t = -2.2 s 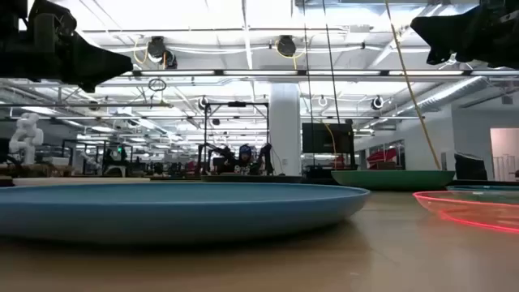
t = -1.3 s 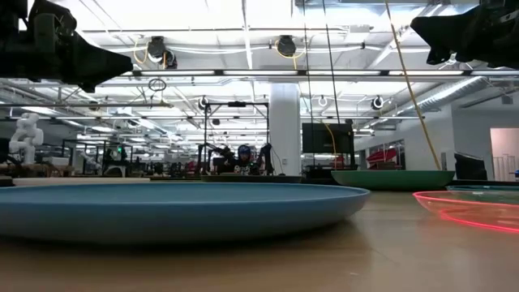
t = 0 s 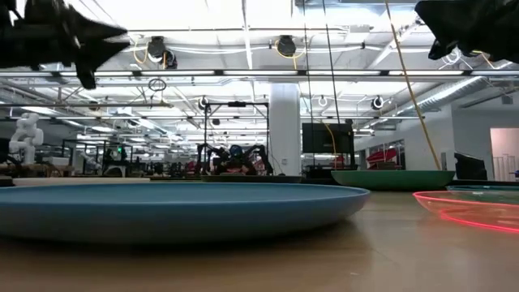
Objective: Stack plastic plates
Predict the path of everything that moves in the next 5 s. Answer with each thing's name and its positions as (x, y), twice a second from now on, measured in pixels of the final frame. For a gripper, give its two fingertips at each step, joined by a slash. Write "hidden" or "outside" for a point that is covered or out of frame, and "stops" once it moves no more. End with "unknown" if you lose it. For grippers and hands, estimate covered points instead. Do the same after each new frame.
robot's left gripper: (129, 38)/(125, 27) (112, 0)/outside outside stops
robot's right gripper: (418, 6)/(417, 7) outside outside (352, 36)/(352, 37) (355, 83)/(356, 83) (372, 137)/(373, 137) (373, 163)/(376, 162) (364, 166)/(373, 163) (351, 165)/(361, 163) (356, 188)/(364, 185) (360, 186)/(361, 185)

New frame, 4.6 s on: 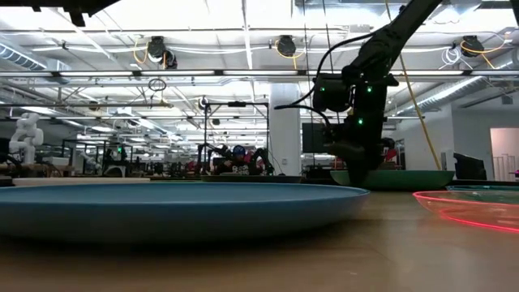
green plastic plate: (392, 180) (393, 179) (388, 161) (368, 128) (336, 90) (260, 47) (192, 42) (164, 59) (160, 85) (164, 102) (164, 108)
robot's right gripper: (356, 188)/(363, 185) (363, 184)/(364, 184) (360, 148)/(360, 148) (349, 118)/(350, 118) (321, 60)/(321, 60) (265, 15)/(265, 15) (236, 1)/(236, 1) (244, 34)/(242, 33) (282, 90)/(280, 89) (281, 111)/(279, 110) (282, 112)/(280, 111)

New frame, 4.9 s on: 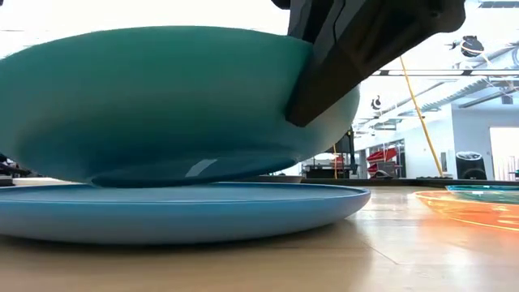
green plastic plate: (164, 106) (166, 113) (163, 130) (160, 149) (156, 168) stops
robot's left gripper: outside outside outside outside outside outside outside (182, 63)/(186, 54) (147, 112)/(154, 109) (112, 141)/(114, 140) (109, 146)/(106, 146)
robot's right gripper: (282, 112)/(280, 111) (287, 115)/(279, 112) (289, 116)/(277, 111) (300, 121)/(265, 106) (340, 60)/(303, 52) (382, 25)/(374, 19) (361, 38)/(360, 37) (345, 21)/(345, 21) (339, 34)/(339, 34) (340, 43)/(340, 43) (341, 50)/(341, 50)

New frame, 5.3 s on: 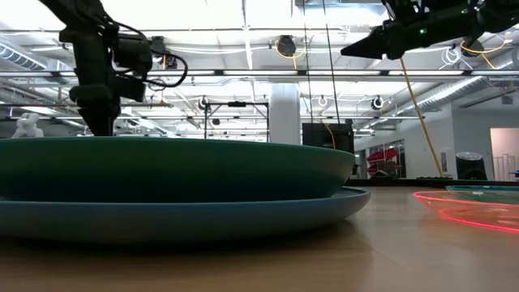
robot's left gripper: (110, 147)/(108, 147) (113, 162)/(111, 162) (112, 162)/(111, 162) (112, 162)/(110, 162) (114, 162)/(111, 162) (110, 172)/(107, 172) (110, 173)/(107, 173) (111, 173)/(108, 173) (106, 179)/(102, 180) (109, 181)/(106, 182) (106, 187)/(103, 188)

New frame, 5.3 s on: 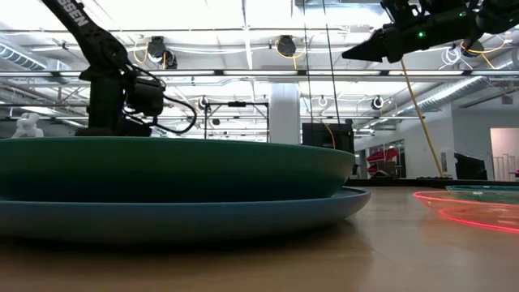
cream plastic plate: hidden hidden hidden (184, 77) (203, 85) (208, 146) hidden hidden hidden hidden hidden
robot's left gripper: (105, 186)/(105, 186) (107, 171)/(107, 171) (143, 120)/(143, 120) (177, 81)/(178, 81) (173, 117)/(174, 117) (152, 156)/(153, 156) (150, 158)/(152, 156) (176, 125)/(175, 125) (177, 90)/(175, 91) (177, 48)/(176, 48) (151, 28)/(150, 27)
robot's right gripper: (343, 55)/(343, 55) (343, 55)/(343, 55) (343, 55)/(343, 55) (343, 56)/(343, 56) (343, 55)/(343, 54) (343, 54)/(343, 54) (343, 54)/(343, 54) (342, 51)/(342, 51) (312, 63)/(312, 63) (282, 73)/(282, 73) (242, 80)/(242, 80)

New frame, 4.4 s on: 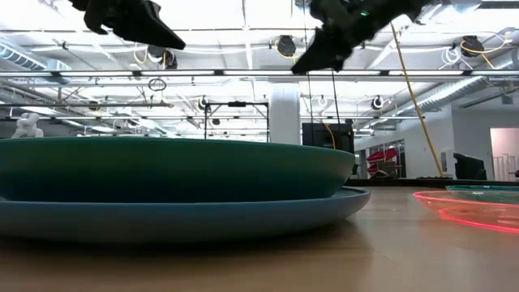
robot's left gripper: (184, 45)/(183, 46) (156, 33)/(155, 33) (142, 27)/(141, 27) (143, 24)/(142, 23) stops
robot's right gripper: (290, 71)/(290, 71) (250, 78)/(250, 78) (232, 123)/(233, 123) (233, 153)/(234, 153) (230, 164)/(238, 162) (233, 191)/(242, 187) (234, 191)/(239, 189) (237, 190)/(238, 190) (244, 171)/(245, 170) (235, 116)/(235, 116) (224, 77)/(223, 77)

